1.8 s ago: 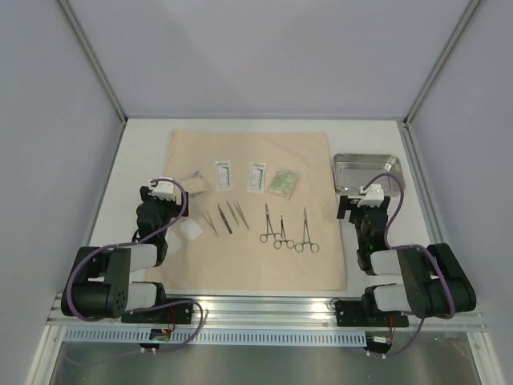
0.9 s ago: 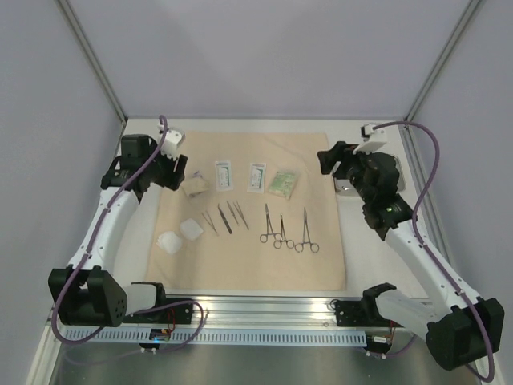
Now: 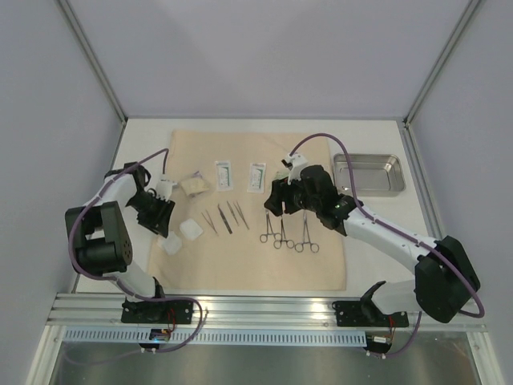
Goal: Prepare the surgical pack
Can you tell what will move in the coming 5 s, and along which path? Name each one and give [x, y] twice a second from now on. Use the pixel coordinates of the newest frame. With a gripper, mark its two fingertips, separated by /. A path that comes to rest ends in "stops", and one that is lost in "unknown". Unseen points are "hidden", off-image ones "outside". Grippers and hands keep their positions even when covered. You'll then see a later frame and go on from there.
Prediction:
white gauze pad: [170, 242] [170, 244] [172, 244] [181, 238] [188, 232] [190, 231] [192, 233] [195, 228] [197, 228] [199, 229] [225, 204]
white gauze pad: [191, 229] [191, 229] [191, 229] [191, 229] [191, 229] [191, 230] [193, 232] [196, 227] [198, 228] [200, 229] [226, 204]
robot's left gripper: [159, 233]/[168, 236] [162, 236]/[169, 240] [168, 244]/[168, 244] [174, 238]/[174, 238] [188, 227]/[188, 227] [182, 224]/[189, 228] [188, 230]/[192, 232] [191, 221]/[191, 221] [194, 223]/[194, 223] stops
robot's right gripper: [265, 205]/[279, 199] [262, 209]/[275, 203] [262, 211]/[275, 205] [261, 212]/[274, 206] [257, 213]/[270, 207] [257, 213]/[270, 207] [255, 216]/[268, 209] [241, 218]/[259, 205] [208, 215]/[216, 202] [197, 222]/[203, 212] [199, 219]/[200, 218]

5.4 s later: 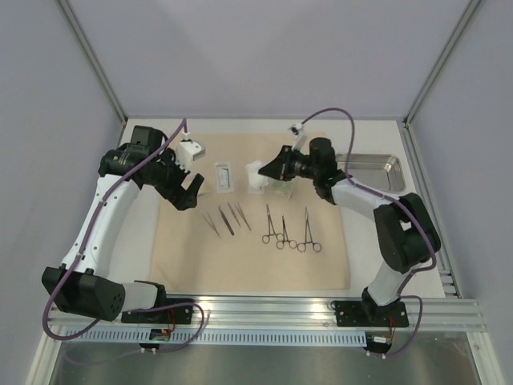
white gauze pad: [256, 175] [340, 164] [343, 172] [343, 173] [343, 171] stops
white gauze pad: [256, 175] [341, 164] [343, 172] [343, 173] [343, 171] stops
robot's left gripper: [178, 187]/[196, 204] [172, 192]/[192, 209] [172, 195]/[192, 212] [172, 196]/[192, 212] [172, 196]/[192, 212] [174, 197]/[193, 212] [174, 197]/[193, 213] [173, 199]/[193, 215] [172, 199]/[192, 214] [157, 190]/[181, 201] [159, 192]/[183, 202]
robot's right gripper: [259, 171]/[259, 171] [351, 158]/[352, 158] [344, 172]/[345, 172] [344, 170]/[345, 170] [343, 167]/[347, 170] [347, 163]/[356, 168] [349, 161]/[349, 161] [344, 175]/[344, 175] [345, 160]/[350, 161] [298, 162]/[312, 165] [287, 178]/[297, 181]

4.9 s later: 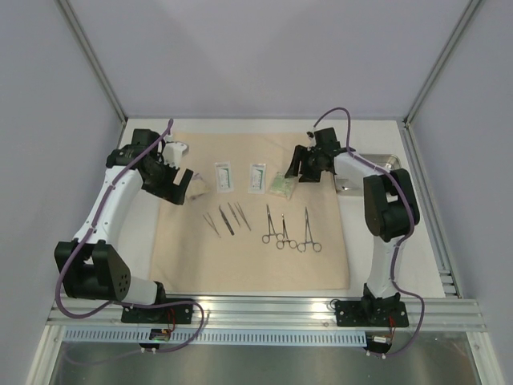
green packet in clear bag: [283, 184] [285, 184] [367, 137] [372, 166] [375, 172] [376, 165] [372, 167] [367, 168] stops
robot's left gripper: [159, 192]/[183, 202] [159, 192]/[183, 202] [161, 193]/[184, 203] [162, 193]/[185, 204] [162, 195]/[185, 205] [161, 195]/[185, 205] [161, 195]/[185, 205] [161, 195]/[185, 205] [161, 195]/[185, 205] [164, 186]/[185, 195] [181, 175]/[199, 189]
robot's right gripper: [287, 176]/[300, 180] [293, 179]/[293, 179] [373, 132]/[373, 132] [378, 162]/[378, 162] [386, 172]/[386, 172] [381, 167]/[381, 167] [380, 170]/[380, 170] [372, 174]/[372, 174] [372, 166]/[375, 177] [356, 139]/[369, 149] [332, 146]/[347, 152]

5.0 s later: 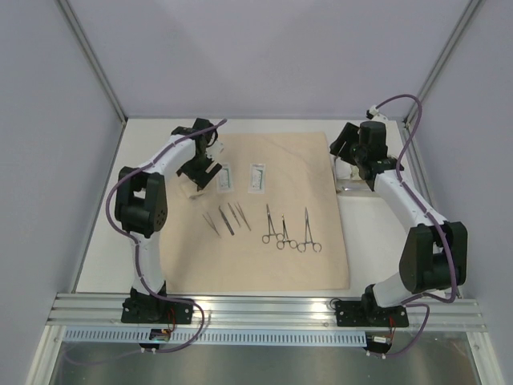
beige gloves in clear bag: [193, 187] [197, 188] [203, 177] [214, 197] [215, 198] [217, 197] [242, 187] [348, 157] [368, 162] [366, 165] [365, 166]
robot's left gripper: [181, 175]/[199, 189] [192, 189]/[197, 192] [200, 177]/[201, 178] [210, 197]/[212, 199] [211, 196]/[213, 199] [211, 195]/[213, 198] [200, 178]/[216, 197] [189, 175]/[208, 195] stops
robot's right gripper: [332, 146]/[347, 152] [334, 149]/[349, 154] [282, 158]/[299, 155] [229, 181]/[237, 175] [216, 188]/[222, 183] [216, 190]/[217, 189] [243, 176]/[243, 176] [355, 159]/[355, 159] [372, 164]/[372, 164] stops

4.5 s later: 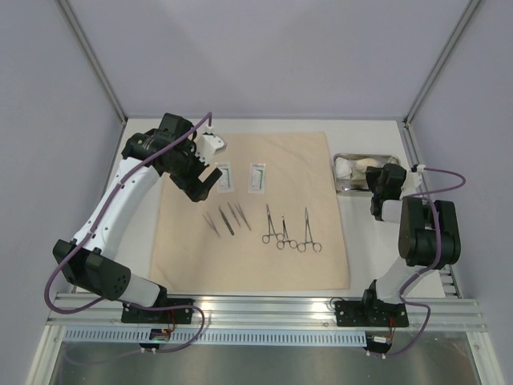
white suture packet: [256, 178] [256, 178] [256, 178] [256, 178] [256, 178] [256, 178] [256, 178] [256, 178] [256, 178] [258, 178] [304, 170]
robot's left gripper: [188, 177]/[206, 197] [188, 177]/[206, 197] [189, 178]/[207, 198] [190, 178]/[208, 198] [190, 178]/[208, 198] [187, 177]/[206, 196] [172, 183]/[194, 198] stops
robot's right gripper: [370, 167]/[370, 167] [370, 166]/[370, 167] [373, 161]/[378, 174] [377, 146]/[377, 146] [367, 162]/[367, 162] [340, 137]/[350, 143] [267, 165]/[279, 167] [265, 175]/[272, 176] [261, 177]/[265, 178] [260, 178]/[260, 178] [306, 158]/[306, 158]

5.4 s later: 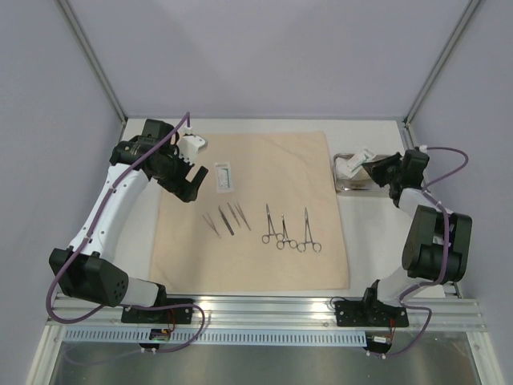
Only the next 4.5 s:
white suture packet: [358, 162] [377, 166] [384, 171] [390, 174] [392, 175] [389, 175] [385, 176] stops
robot's left gripper: [174, 182]/[196, 198] [175, 182]/[196, 198] [175, 182]/[196, 198] [176, 183]/[197, 198] [177, 183]/[198, 198] [177, 184]/[198, 199] [178, 185]/[198, 200] [190, 174]/[209, 186] [206, 175]/[224, 179] [216, 180]/[222, 181]
robot's right gripper: [363, 164]/[363, 164] [382, 165]/[382, 165] [391, 173]/[391, 173] [400, 174]/[400, 174] [404, 170]/[404, 170] [395, 177]/[395, 177] [389, 175]/[397, 176] [400, 145]/[415, 148] [361, 154]/[376, 156] [358, 158]/[374, 161]

